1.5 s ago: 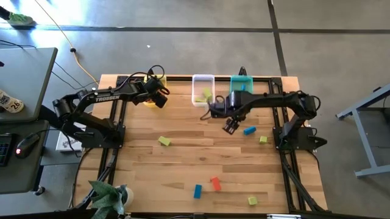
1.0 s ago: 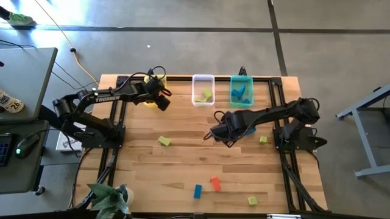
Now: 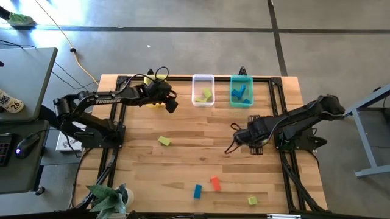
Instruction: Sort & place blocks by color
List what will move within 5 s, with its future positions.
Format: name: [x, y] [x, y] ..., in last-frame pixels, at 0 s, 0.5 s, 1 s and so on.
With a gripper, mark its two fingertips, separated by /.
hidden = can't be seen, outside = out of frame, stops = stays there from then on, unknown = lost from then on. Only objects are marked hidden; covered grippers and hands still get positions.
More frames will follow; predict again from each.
robot's left gripper: [170, 94]/[175, 98] [170, 94]/[175, 98] [170, 94]/[175, 98] [170, 94]/[175, 98] [170, 94]/[175, 98] [172, 96]/[176, 100] [175, 102]/[179, 106] [178, 111]/[182, 116] [180, 121]/[183, 127] [176, 122]/[177, 129] [167, 128]/[164, 135]
robot's right gripper: [253, 141]/[252, 131] [250, 137]/[249, 127] [249, 136]/[247, 127] [249, 136]/[249, 132] [234, 126]/[234, 122] [231, 96]/[233, 93] [238, 91]/[240, 89] [238, 96]/[241, 93] [240, 96]/[244, 90] [236, 98]/[241, 93] [230, 99]/[236, 95]

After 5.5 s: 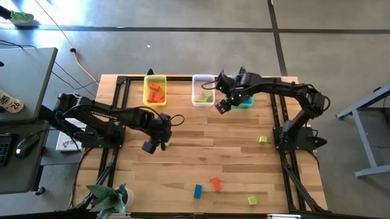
green rectangular block: [165, 141] [165, 141] [165, 141] hidden hidden hidden hidden [198, 96] stops
robot's left gripper: [167, 134]/[163, 141] [166, 138]/[162, 145] [166, 139]/[162, 145] [167, 139]/[163, 145] [167, 138]/[164, 143] [168, 139]/[167, 141] [190, 120]/[189, 122] [199, 91]/[200, 94] [200, 89]/[202, 92] stops
robot's right gripper: [225, 109]/[232, 105] [222, 117]/[229, 113] [222, 119]/[229, 114] [222, 118]/[229, 114] [222, 118]/[229, 114] [222, 118]/[229, 113] [226, 109]/[233, 103] [232, 98]/[239, 93] [231, 100]/[237, 96] [232, 110]/[240, 106] [235, 135]/[241, 129]

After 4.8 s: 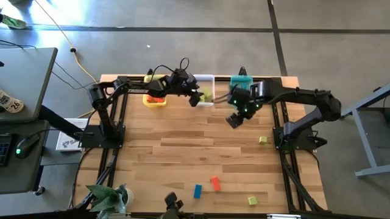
green cube: [252, 200] [252, 200] [252, 200] hidden hidden hidden hidden hidden hidden hidden [205, 92]
robot's left gripper: [199, 88]/[203, 94] [195, 91]/[197, 97] [194, 100]/[195, 108] [195, 110]/[196, 117] [196, 116]/[196, 124] [196, 121]/[196, 129] [196, 121]/[196, 129] [192, 112]/[193, 121] [186, 97]/[187, 105] [182, 92]/[185, 100] [183, 95]/[187, 101]
robot's right gripper: [234, 124]/[240, 119] [238, 146]/[245, 143] [245, 161]/[254, 159] [248, 185]/[258, 182] [251, 200]/[260, 197] [251, 202]/[260, 199] [250, 204]/[257, 201] [238, 198]/[242, 197] [212, 159]/[217, 158] [205, 125]/[209, 124] [205, 99]/[208, 97]

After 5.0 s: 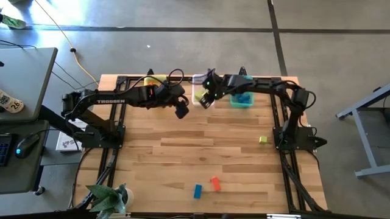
green cube: [205, 92] [204, 87] [202, 92] [199, 96] hidden hidden hidden [199, 98] stops
robot's left gripper: [183, 95]/[187, 101] [186, 106]/[191, 111] [189, 115]/[192, 122] [189, 121]/[189, 130] [187, 136]/[183, 144] [181, 145]/[176, 153] [171, 142]/[168, 151] stops
robot's right gripper: [205, 99]/[208, 97] [205, 91]/[207, 88] [205, 92]/[209, 86] [206, 84]/[211, 78] [204, 92]/[210, 87] [202, 113]/[209, 109] [205, 150]/[213, 146] [210, 177]/[219, 172] [215, 187]/[224, 182] [214, 190]/[222, 185] [217, 187]/[220, 185]

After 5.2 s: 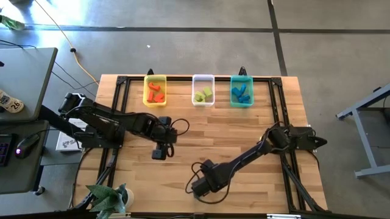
robot's left gripper: [172, 137]/[171, 146] [179, 131]/[179, 139] [184, 120]/[186, 125] [186, 114]/[190, 116] [187, 112]/[191, 115] [188, 111]/[190, 112] [188, 111]/[190, 112] [189, 111]/[189, 111] [188, 107]/[188, 107] [170, 92]/[171, 92] [156, 87]/[156, 87]
robot's right gripper: [215, 181]/[218, 179] [204, 152]/[207, 149] [202, 132]/[203, 129] [197, 121]/[197, 117] [195, 116]/[195, 112] [194, 114]/[194, 110] [194, 112]/[194, 108] [195, 111]/[194, 106] [200, 112]/[200, 103] [210, 103]/[212, 94] [210, 99]/[213, 90]

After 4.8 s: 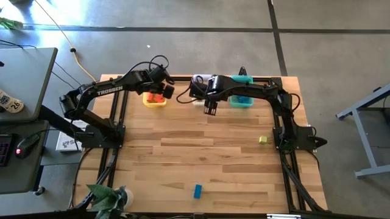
robot's left gripper: [160, 87]/[160, 87] [155, 87]/[156, 87] [154, 87]/[158, 89] [158, 90]/[162, 93] [168, 94]/[171, 98] [171, 95]/[174, 99] [172, 94]/[175, 98] stops
robot's right gripper: [211, 100]/[213, 91] [210, 97]/[213, 89] [216, 104]/[220, 96] [217, 116]/[222, 109] [215, 127]/[223, 121] [237, 138]/[245, 133] [252, 135]/[262, 134] [259, 141]/[268, 141] [259, 138]/[268, 140] [260, 139]/[268, 141] [255, 138]/[259, 139]

